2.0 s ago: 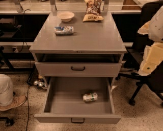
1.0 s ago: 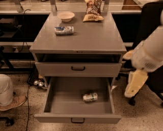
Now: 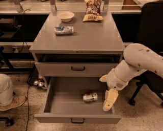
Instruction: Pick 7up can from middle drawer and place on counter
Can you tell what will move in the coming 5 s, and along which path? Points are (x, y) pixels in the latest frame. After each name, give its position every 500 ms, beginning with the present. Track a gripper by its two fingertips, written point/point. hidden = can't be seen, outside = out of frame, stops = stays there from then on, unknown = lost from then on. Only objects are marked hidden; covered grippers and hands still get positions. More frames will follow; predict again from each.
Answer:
green and white 7up can: (90, 97) (90, 97) (90, 97) (90, 97) (90, 97) (90, 97) (90, 97) (89, 98) (91, 96) (96, 93) (100, 90)
white robot gripper with yellow fingers: (105, 110)/(100, 80) (104, 108)/(99, 80) (99, 105)/(97, 81) (97, 105)/(96, 82) (96, 106)/(96, 83) (94, 106)/(94, 84) (91, 107)/(92, 86) (90, 105)/(92, 92) (94, 103)/(96, 92) (100, 101)/(101, 90) (104, 99)/(105, 87)

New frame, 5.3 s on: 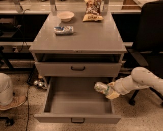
green and white 7up can: (103, 89) (111, 81) (119, 71) (122, 66) (126, 56) (123, 46) (119, 34) (115, 30) (107, 29) (106, 32) (105, 36)
white robot gripper with yellow fingers: (107, 97)/(108, 85) (116, 90)/(117, 77) (123, 80)/(125, 66) (126, 76)/(128, 62) (130, 67)/(133, 51) (129, 56)/(131, 41) (124, 44)/(127, 30) (120, 39)/(122, 27) (113, 38)/(115, 26) (113, 40)/(115, 23) (114, 41)/(116, 21)

